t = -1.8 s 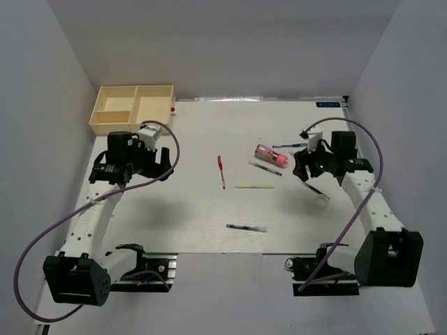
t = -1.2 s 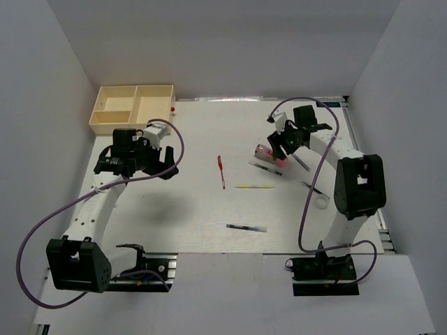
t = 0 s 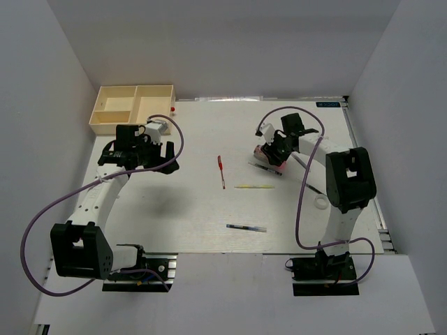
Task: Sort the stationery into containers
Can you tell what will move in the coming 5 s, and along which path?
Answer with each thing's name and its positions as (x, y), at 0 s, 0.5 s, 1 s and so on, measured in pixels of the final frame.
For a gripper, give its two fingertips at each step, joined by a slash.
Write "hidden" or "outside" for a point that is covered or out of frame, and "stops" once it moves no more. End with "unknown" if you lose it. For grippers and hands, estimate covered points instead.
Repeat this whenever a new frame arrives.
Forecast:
clear tube with pink cap: (270, 157) (270, 160) (251, 161) (239, 172) (234, 183) (232, 188) (231, 190) (230, 192) (228, 193) (226, 193) hidden
robot's left gripper: (161, 161)/(178, 166) (162, 158)/(179, 164) (169, 141)/(181, 159) (211, 159)/(208, 181) (226, 173)/(219, 193) (228, 180)/(222, 197) (225, 181)/(221, 196) (224, 183)/(220, 197) (222, 185)/(219, 198) (214, 188)/(211, 202) (205, 186)/(205, 200)
robot's right gripper: (270, 163)/(275, 156) (271, 168)/(276, 160) (253, 162)/(258, 156) (237, 183)/(239, 180) (231, 190)/(233, 189) (230, 196)/(231, 195) (229, 199)/(229, 198) (229, 201)/(229, 199) (228, 202)/(228, 200) (230, 196)/(231, 193) (268, 150)/(272, 146)

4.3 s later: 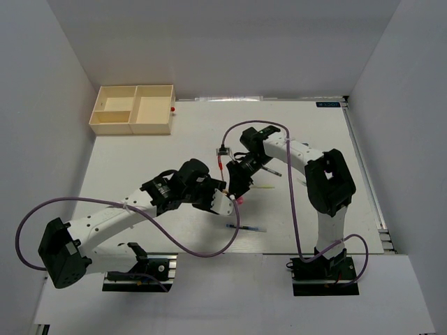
clear tube with pink cap: (226, 193) hidden (182, 154) hidden (110, 105) (115, 102) (114, 87) (109, 86) (107, 88) (114, 94) (115, 100)
robot's left gripper: (218, 186)/(215, 200) (207, 187)/(205, 201) (196, 174)/(199, 186) (146, 124)/(152, 135) (115, 111)/(126, 116) (105, 105)/(116, 105) (109, 94)/(119, 91) (102, 93)/(109, 86) (105, 96)/(111, 88) (113, 104)/(118, 96) (109, 102)/(118, 88)
robot's right gripper: (227, 202)/(227, 199) (252, 161)/(256, 157) (282, 147)/(289, 145) (282, 150)/(288, 148) (281, 154)/(286, 153) (280, 158)/(284, 159) (279, 161)/(283, 162) (278, 165)/(283, 166) stops

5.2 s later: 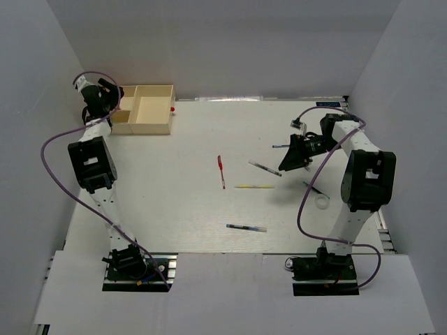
clear tape roll: (321, 202) (321, 202) hidden hidden hidden hidden hidden (231, 189) (229, 194) stops
robot's left gripper: (112, 99)/(121, 88) (114, 75)/(134, 81) (139, 135)/(151, 144) (141, 141)/(153, 150) (146, 140)/(159, 147) (172, 146)/(180, 149) (198, 168)/(203, 168) (214, 179)/(219, 181) (217, 181)/(224, 184) (225, 189)/(231, 195) (229, 194)/(231, 195)
robot's right gripper: (279, 169)/(285, 169) (304, 193)/(315, 185) (316, 207)/(323, 202) (316, 206)/(321, 202) (318, 206)/(318, 206) (287, 183)/(287, 183) (249, 189)/(249, 189) (231, 193)/(231, 193) (231, 198)/(231, 198) stops

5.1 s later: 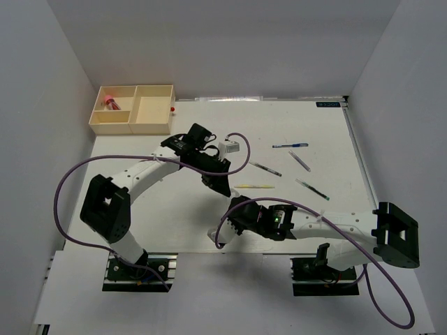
clear tape roll: (232, 195) (229, 193) (178, 131) (115, 107) (113, 113) (118, 118) (124, 121) hidden hidden hidden hidden
robot's left gripper: (229, 193)/(231, 195) (225, 190)/(227, 191) (179, 135)/(183, 135) (110, 101)/(114, 100) (108, 111)/(112, 110) (111, 116)/(117, 114) (108, 116)/(121, 111) (137, 115)/(146, 116) (165, 141)/(174, 146) (154, 145)/(168, 144) (146, 144)/(162, 141)
robot's right gripper: (233, 200)/(233, 200) (238, 205)/(230, 193) (244, 201)/(242, 196) (235, 172)/(236, 164) (241, 168)/(243, 161) (243, 167)/(248, 156) (247, 166)/(251, 158) (255, 179)/(257, 175) (259, 189)/(260, 185) (222, 163)/(227, 160) (219, 178)/(225, 176)

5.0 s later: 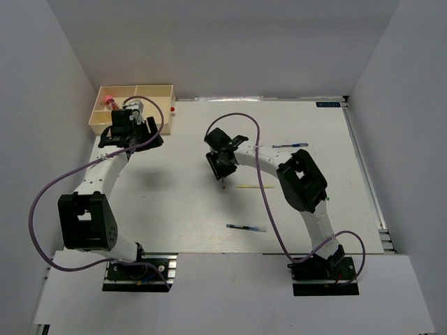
red pen: (221, 172) (219, 173) (209, 166) (200, 152) (203, 135) (207, 120) (206, 121) (206, 123) (203, 124) (194, 120) (155, 75)
robot's left gripper: (146, 144)/(162, 141) (152, 150)/(167, 146) (185, 163)/(190, 158) (196, 156)/(199, 153) (193, 141)/(196, 137) (191, 112)/(193, 108) (196, 118)/(198, 113) (205, 124)/(207, 121) (207, 124)/(207, 123) (196, 123)/(197, 122) (151, 76)/(152, 76)
robot's right gripper: (218, 178)/(224, 176) (223, 177)/(223, 177) (214, 163)/(214, 163) (204, 162)/(204, 162) (207, 138)/(207, 138) (209, 127)/(209, 127) (208, 127)/(208, 127) (208, 128)/(208, 128) (208, 131)/(208, 131) (208, 128)/(222, 130) (248, 136)/(262, 133)

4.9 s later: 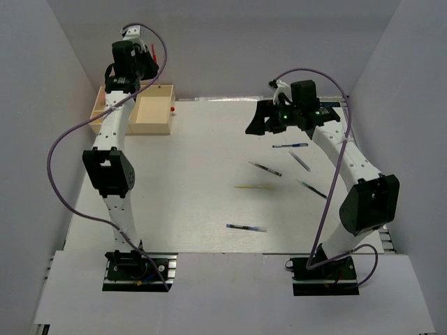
red pen: (156, 66) (152, 105) (158, 109) (158, 114) hidden (158, 117) stops
yellow pen: (254, 186) (254, 186) (254, 186) (254, 186) (254, 186) (254, 186) (255, 186) (246, 174) (234, 157) (228, 150) (228, 149)
robot's left gripper: (155, 68)/(157, 67) (153, 104)/(154, 104) (158, 112)/(161, 112) (156, 101)/(166, 101) (155, 90)/(168, 95) (173, 137)/(184, 139) (175, 140)/(185, 140) (194, 155)/(200, 154) (215, 153)/(218, 149) (225, 147)/(228, 144) (227, 146)/(228, 145)
robot's right gripper: (246, 131)/(260, 129) (254, 144)/(269, 141) (256, 145)/(271, 142) (264, 150)/(269, 147) (261, 188)/(263, 182) (259, 189)/(261, 183) (261, 188)/(261, 186) (236, 170)/(236, 170) (232, 155)/(232, 155) (229, 155)/(229, 155) (228, 153)/(228, 153)

